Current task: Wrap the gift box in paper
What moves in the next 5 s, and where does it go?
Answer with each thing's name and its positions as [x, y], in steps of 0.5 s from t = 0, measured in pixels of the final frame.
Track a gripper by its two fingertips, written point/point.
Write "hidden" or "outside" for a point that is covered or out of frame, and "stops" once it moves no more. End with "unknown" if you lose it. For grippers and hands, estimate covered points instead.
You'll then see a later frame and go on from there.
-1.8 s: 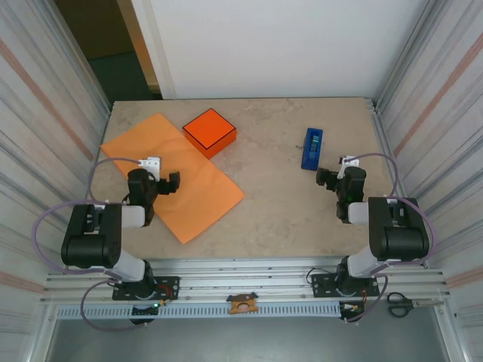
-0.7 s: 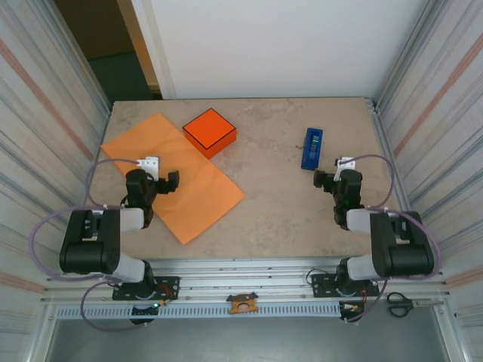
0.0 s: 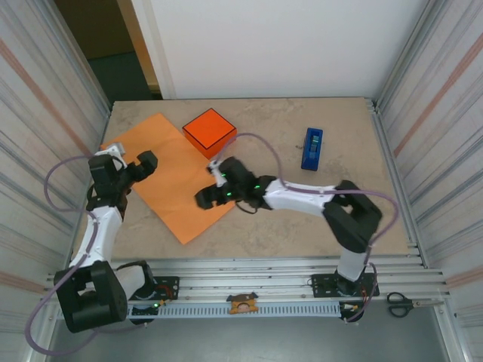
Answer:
orange wrapping paper: [173, 176] [187, 185] [201, 193] [214, 200] [228, 210] stops
orange gift box: [210, 133] [210, 133] [210, 133] [210, 133] [210, 133] [210, 133] [210, 133] [210, 133] [211, 133] [215, 136] [219, 139]
robot's left gripper: [131, 166]/[152, 155] [143, 173]/[160, 160] [162, 169]/[178, 159] [177, 188]/[191, 178] [186, 208]/[202, 197] [191, 212]/[205, 197] [184, 215]/[201, 201] [185, 199]/[202, 189] [178, 145]/[191, 131] [192, 144]/[203, 131] [197, 145]/[210, 139]
robot's right gripper: [198, 197]/[215, 188] [193, 222]/[207, 215] [247, 218]/[262, 214] [270, 211]/[288, 209] [269, 194]/[286, 197] [261, 203]/[277, 209] [257, 201]/[274, 206] [253, 199]/[269, 203] [237, 155]/[254, 161] [237, 134]/[252, 142] [238, 132]/[252, 141]

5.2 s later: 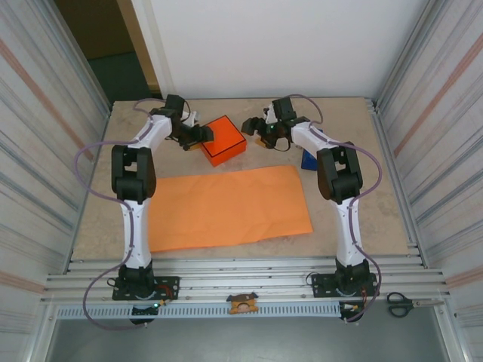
orange gift box: [221, 140] [224, 142] [224, 141] [225, 139] [225, 139] [224, 140] [226, 170] [227, 192] [228, 200] stops
robot's left gripper: [200, 146]/[212, 141] [203, 147]/[216, 142] [200, 151]/[214, 140] [203, 149]/[216, 137] [208, 146]/[218, 137] [207, 143]/[217, 135] [206, 176]/[218, 169] [206, 199]/[220, 193] [207, 207]/[222, 201] [207, 206]/[221, 201] [204, 210]/[220, 205]
robot's right gripper: [241, 132]/[255, 140] [237, 134]/[246, 140] [238, 143]/[249, 151] [237, 126]/[248, 134] [234, 135]/[243, 142] [236, 136]/[246, 144] [235, 168]/[246, 175] [235, 192]/[247, 198] [235, 197]/[249, 203] stops

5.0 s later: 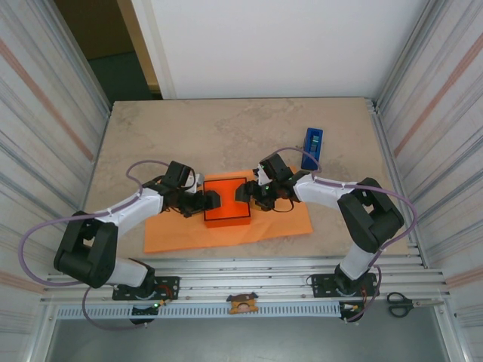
robot's left gripper: [204, 210]/[220, 205] [204, 211]/[219, 206] [206, 211]/[219, 207] [206, 215]/[219, 210] [201, 208]/[219, 203] [200, 204]/[217, 198] [201, 203]/[218, 197] [204, 201]/[220, 195] [205, 200]/[221, 194] [200, 198]/[219, 192] [196, 191]/[215, 185]
robot's right gripper: [235, 200]/[248, 205] [236, 200]/[248, 205] [236, 201]/[248, 205] [236, 201]/[248, 205] [242, 191]/[263, 197] [291, 195]/[309, 207] [292, 201]/[307, 213] [298, 204]/[313, 216] [295, 207]/[306, 216] [294, 204]/[302, 211] [289, 199]/[296, 203]

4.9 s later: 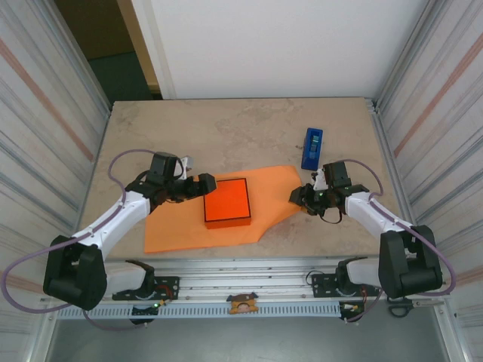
orange wrapping paper: [223, 207] [222, 207] [216, 206] [210, 207] [208, 207] stops
robot's left gripper: [196, 191]/[215, 185] [187, 186]/[205, 178] [190, 184]/[205, 174] [208, 184]/[220, 175] [222, 181]/[232, 172] [224, 181]/[229, 176] [225, 181]/[227, 179] [225, 182]/[225, 182] [221, 184]/[222, 184] [219, 186]/[220, 186] [214, 189]/[218, 188]
robot's right gripper: [289, 199]/[296, 204] [290, 198]/[292, 199] [267, 195]/[269, 195] [242, 198]/[244, 197] [230, 200]/[232, 200] [228, 200]/[231, 199] [226, 200]/[229, 200] [225, 195]/[235, 193] [246, 182]/[263, 188] [234, 193]/[252, 200] [234, 201]/[253, 207]

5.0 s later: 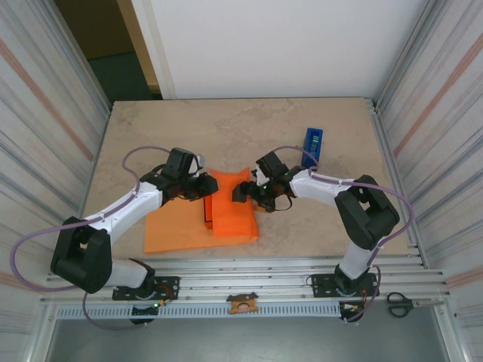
orange wrapping paper: [206, 209] [206, 210] [206, 210] [206, 209] [212, 205] [217, 201] [220, 198] [224, 194] stops
orange gift box: [227, 203] [227, 203] [227, 203] [228, 202] [234, 198] [238, 194] [241, 190] [245, 187] stops
robot's left gripper: [214, 189]/[218, 188] [200, 197]/[220, 190] [204, 201]/[220, 196] [206, 201]/[218, 197] [209, 199]/[219, 195] [221, 188]/[230, 184] [226, 184]/[235, 180] stops
robot's right gripper: [234, 201]/[253, 207] [234, 202]/[253, 208] [233, 202]/[252, 209] [232, 201]/[251, 207] [245, 187]/[264, 195] [256, 177]/[275, 188] [253, 179]/[270, 188] [249, 182]/[266, 190] [249, 182]/[266, 191] [248, 181]/[266, 191] [259, 163]/[277, 173]

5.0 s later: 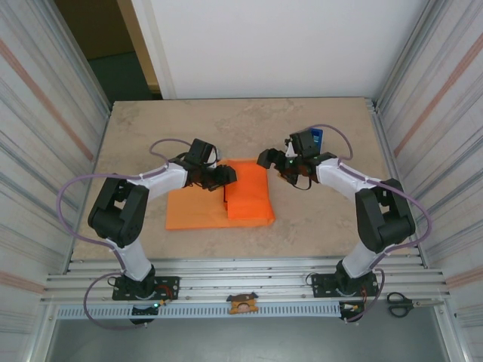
robot's left gripper: [226, 184]/[236, 180] [226, 184]/[236, 180] [226, 184]/[236, 180] [226, 184]/[236, 181] [225, 184]/[237, 179] [195, 178]/[211, 170] [164, 212]/[180, 200] [172, 212]/[183, 202] [174, 203]/[185, 192] [180, 203]/[186, 196] [181, 204]/[184, 200]
robot's right gripper: [259, 163]/[277, 173] [254, 165]/[268, 174] stops

